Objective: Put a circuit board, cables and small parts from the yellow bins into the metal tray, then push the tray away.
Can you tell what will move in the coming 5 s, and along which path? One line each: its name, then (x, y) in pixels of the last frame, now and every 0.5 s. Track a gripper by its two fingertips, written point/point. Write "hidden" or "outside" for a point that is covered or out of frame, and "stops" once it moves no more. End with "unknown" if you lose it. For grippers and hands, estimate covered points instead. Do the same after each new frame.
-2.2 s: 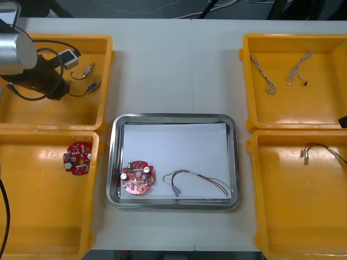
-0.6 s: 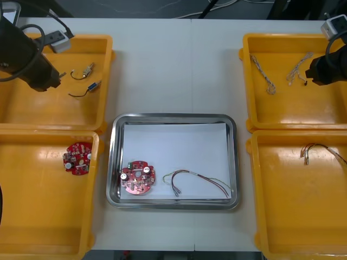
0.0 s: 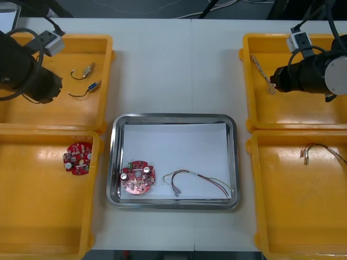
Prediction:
small silver-blue solenoid with black lead: (47, 91) (81, 114) (101, 121) (115, 127) (126, 133) (132, 137) (134, 140) stops
white twisted cable bundle: (264, 76) (264, 76) (264, 76) (264, 76) (274, 84) (284, 92) (291, 99) stops
robot's left gripper: (57, 94)/(52, 90) (85, 112)/(79, 111) (109, 118)/(103, 117) (122, 124)/(116, 124) (130, 129)/(124, 129) (135, 133)/(130, 133) (139, 140)/(133, 140) (139, 141)/(133, 141) (142, 140)/(130, 141) (145, 139)/(129, 140) (141, 134)/(124, 136)
robot's right gripper: (271, 80)/(286, 76) (263, 84)/(278, 81) (263, 88)/(275, 86) (267, 86)/(268, 86) (283, 95)/(283, 95) (304, 100)/(304, 100) (302, 102)/(315, 97) (298, 103)/(311, 97) (299, 94)/(311, 88) (289, 101)/(300, 94) (288, 105)/(299, 98)

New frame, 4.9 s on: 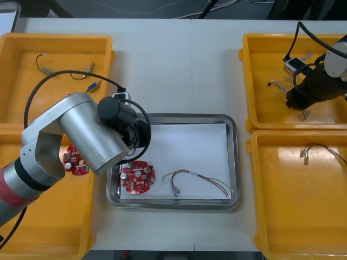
white twisted cable bundle: (291, 99) (292, 99) (295, 95) (299, 81) (298, 71) (280, 90) (241, 112) (225, 125) (209, 138) (199, 146) (199, 147)
robot's left gripper: (143, 136)/(126, 138) (125, 119)/(107, 124) (95, 98)/(75, 95) (77, 92)/(58, 89) (75, 91)/(58, 85) (77, 92)/(61, 84) (85, 90)/(70, 84) (94, 89)/(80, 81) (94, 86)/(81, 78) (92, 85)/(80, 74) (93, 86)/(82, 75)
robot's right gripper: (288, 105)/(299, 98) (293, 101)/(293, 101) (297, 97)/(298, 96) (312, 83)/(312, 82) (301, 71)/(302, 71) (285, 91)/(285, 91) (244, 112)/(244, 112) (210, 136)/(210, 135) (201, 145)/(202, 145) (202, 147)/(202, 147) (201, 151)/(203, 143)

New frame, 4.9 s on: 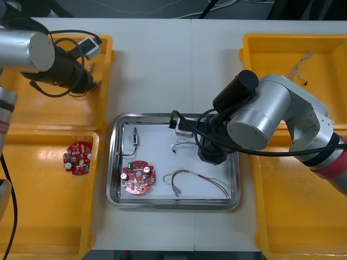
small blue solenoid with black lead: (91, 88) (91, 88) hidden hidden hidden hidden hidden (94, 92) (97, 94) (92, 94) (80, 91)
robot's left gripper: (92, 84)/(81, 73) (95, 92)/(84, 81) (99, 93)/(88, 83) (103, 94)/(93, 84) (102, 92)/(91, 82) (101, 89)/(90, 78) (101, 89)/(90, 79) (102, 94)/(94, 86) (103, 94)/(99, 91) (101, 96)/(98, 93) (85, 92)/(82, 88)
robot's right gripper: (201, 148)/(202, 146) (205, 151)/(208, 135) (229, 130)/(235, 114) (261, 110)/(270, 95) (305, 92)/(318, 80) (334, 89)/outside outside outside outside (340, 138)/outside (337, 149)/outside

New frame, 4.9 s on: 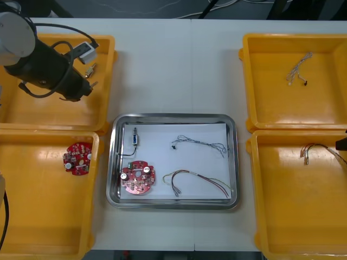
small blue solenoid with black lead: (84, 91) (62, 91) (61, 100) (76, 113) (101, 129) (125, 144) (139, 147) (147, 148) stops
robot's left gripper: (90, 93)/(87, 89) (68, 93)/(65, 90) (65, 98)/(60, 96) (81, 114)/(74, 114) (96, 128)/(90, 127) (126, 138)/(120, 138) (142, 143)/(137, 142) (153, 147)/(148, 146) (151, 148)/(146, 147) (152, 150)/(146, 149) (155, 149)/(142, 148)

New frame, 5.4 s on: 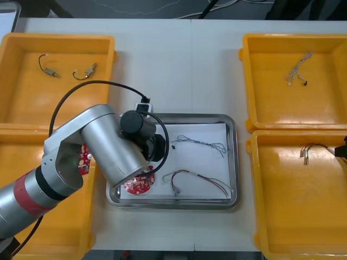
robot's left gripper: (158, 148)/(141, 147) (151, 133)/(132, 134) (110, 121)/(90, 124) (68, 114)/(48, 120) (41, 118)/(20, 118) (31, 119)/(10, 121) stops
robot's right gripper: (336, 154)/outside (318, 155)/(339, 156) (280, 161)/(296, 152) (254, 171)/(263, 154) (231, 184)/(234, 164) (204, 192)/(205, 172) (194, 207)/(192, 187) (186, 210)/(185, 190) (172, 218)/(172, 198) (171, 221)/(171, 201) (169, 221)/(169, 204)

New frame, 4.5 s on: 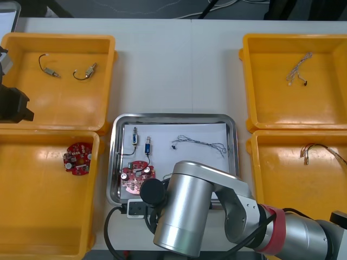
small silver-blue solenoid with black lead: (134, 141) (134, 142) (132, 145) (134, 135) (136, 124) (139, 109) (140, 92) (140, 76) (144, 62) (144, 53) (142, 48)
small blue solenoid with black lead: (147, 149) (147, 151) (147, 153) (149, 142) (151, 130) (153, 116) (154, 98) (153, 82) (156, 68) (156, 59) (154, 54)
white twisted cable bundle: (200, 145) (200, 146) (199, 148) (200, 133) (201, 120) (202, 107) (202, 95) hidden hidden (200, 55) (199, 52)
metal tray with white liner: (173, 161) (173, 162) (172, 164) (175, 149) (178, 135) (179, 121) (178, 105) (176, 89) (178, 76) (178, 67) (176, 61)
round red circuit board: (138, 178) (138, 179) (138, 181) (141, 169) (145, 157) (146, 141) (145, 123) (144, 105) (146, 91) (145, 82) (145, 76)
multicoloured wire harness: (196, 181) (196, 183) (196, 185) hidden hidden (201, 140) (200, 125) (198, 109) (199, 97) (198, 88) (197, 81)
robot's right gripper: (171, 221)/(171, 201) (169, 221)/(169, 204) (170, 213)/(170, 206) (176, 199)/(176, 193) (180, 183)/(179, 177) (180, 167)/(180, 162) (176, 146)/(176, 141) (173, 130)/(173, 125) (173, 114)/(174, 109) (172, 104)/(172, 100) (171, 97)/(171, 93)

